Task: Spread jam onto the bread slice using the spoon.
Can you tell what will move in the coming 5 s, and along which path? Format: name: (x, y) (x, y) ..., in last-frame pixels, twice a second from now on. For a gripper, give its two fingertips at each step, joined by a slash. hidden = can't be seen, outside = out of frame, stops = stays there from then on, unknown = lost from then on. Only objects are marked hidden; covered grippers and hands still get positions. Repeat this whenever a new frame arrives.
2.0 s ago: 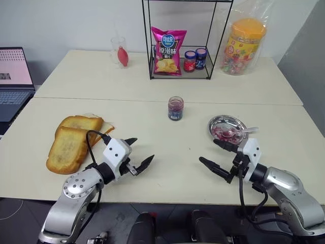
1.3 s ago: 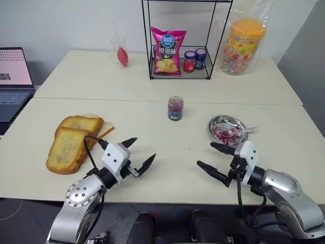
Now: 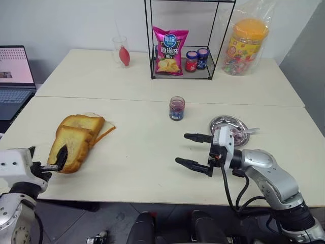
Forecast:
toasted bread slice: (69, 150) (69, 150) (69, 150) (68, 148) (68, 145) (84, 144) (120, 145) (157, 146) (172, 144) stops
left gripper: (35, 146)/(66, 145) (59, 153)/(85, 155) (71, 156)/(84, 159) (74, 155)/(80, 155) (73, 150)/(77, 150) (86, 149)/(90, 149) (119, 150)/(121, 152) (151, 151)/(153, 154) (166, 150)/(168, 157) (163, 145)/(167, 162) (162, 137)/(169, 163)
right gripper: (175, 159)/(184, 135) (176, 162)/(185, 137) (176, 167)/(184, 141) (181, 177)/(183, 147) (183, 169)/(184, 140) (189, 165)/(190, 136) (198, 166)/(201, 138) (207, 167)/(212, 140) (211, 169)/(216, 143) (212, 171)/(217, 144) (226, 155)/(236, 137)

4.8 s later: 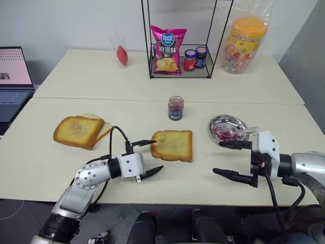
clear plastic spoon: (239, 132) (238, 131) (238, 131) (237, 131) (237, 131) (238, 126) (206, 97) (180, 85) (174, 93) (173, 96) (173, 96)
left gripper: (157, 141)/(164, 166) (171, 130)/(177, 158) (182, 128)/(187, 158) (186, 129)/(190, 160) (184, 129)/(188, 159) (172, 125)/(179, 152) (142, 115)/(157, 135) (129, 112)/(148, 127) stops
right gripper: (213, 170)/(219, 144) (245, 132)/(262, 126) (252, 120)/(262, 120) (246, 121)/(248, 121) (246, 123)/(248, 121) (249, 117)/(251, 115) (213, 84)/(215, 82) (182, 71)/(183, 68) (171, 82)/(173, 79) (170, 87)/(172, 85) (172, 87)/(174, 85)

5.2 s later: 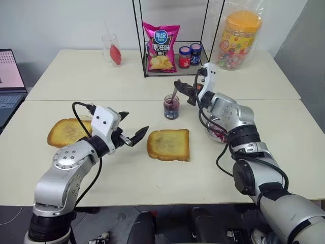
clear plastic spoon: (174, 94) (176, 92) (177, 93) (175, 92) (173, 95) (170, 101) (174, 97) (176, 93) (178, 91) (178, 91) (180, 88)
left gripper: (129, 112)/(149, 126) (130, 112)/(150, 126) (132, 111)/(151, 126) (132, 111)/(151, 126) (132, 111)/(151, 126) (133, 112)/(152, 126) (134, 112)/(153, 126) (135, 111)/(154, 126) (136, 111)/(154, 125) (136, 109)/(155, 124) (134, 108)/(154, 123)
right gripper: (174, 84)/(176, 81) (178, 81)/(179, 78) (178, 82)/(180, 80) (174, 81)/(176, 78) (170, 83)/(172, 81) (166, 93)/(168, 90) (174, 87)/(176, 85) (178, 81)/(180, 79) (181, 80)/(183, 78) (183, 80)/(185, 77) (187, 76)/(189, 73)

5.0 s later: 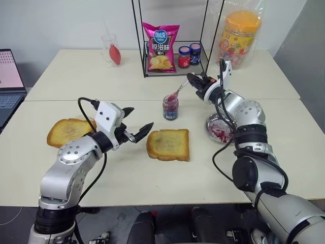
clear plastic spoon: (180, 88) (174, 93) (166, 116) (166, 129) (168, 126) (165, 129) (170, 131) (176, 128) (173, 129) (186, 133) (194, 109)
left gripper: (134, 108)/(154, 123) (128, 120)/(145, 137) (127, 136)/(142, 157) (129, 142)/(143, 164) (129, 139)/(143, 160) (128, 141)/(142, 162) (128, 142)/(142, 163) (131, 141)/(144, 163) (132, 141)/(145, 163) (134, 142)/(146, 164) (136, 129)/(148, 152)
right gripper: (187, 76)/(189, 73) (181, 79)/(183, 76) (169, 100)/(171, 98) (166, 116)/(167, 113) (168, 113)/(170, 110) (168, 116)/(170, 113) (175, 118)/(177, 116) (183, 116)/(185, 113) (180, 116)/(182, 113) (193, 120)/(195, 118) (203, 95)/(205, 92)

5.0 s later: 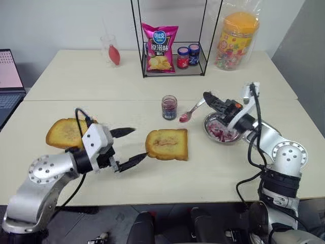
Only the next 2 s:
clear plastic spoon: (194, 109) (230, 111) (236, 123) (236, 127) (234, 128)
left gripper: (136, 129)/(148, 152) (165, 134)/(173, 162) (177, 130)/(185, 157) (187, 121)/(196, 149) (187, 121)/(196, 148)
right gripper: (203, 95)/(205, 92) (242, 101)/(244, 98) (246, 113)/(248, 111) (247, 115)/(253, 114) (248, 112)/(266, 116)

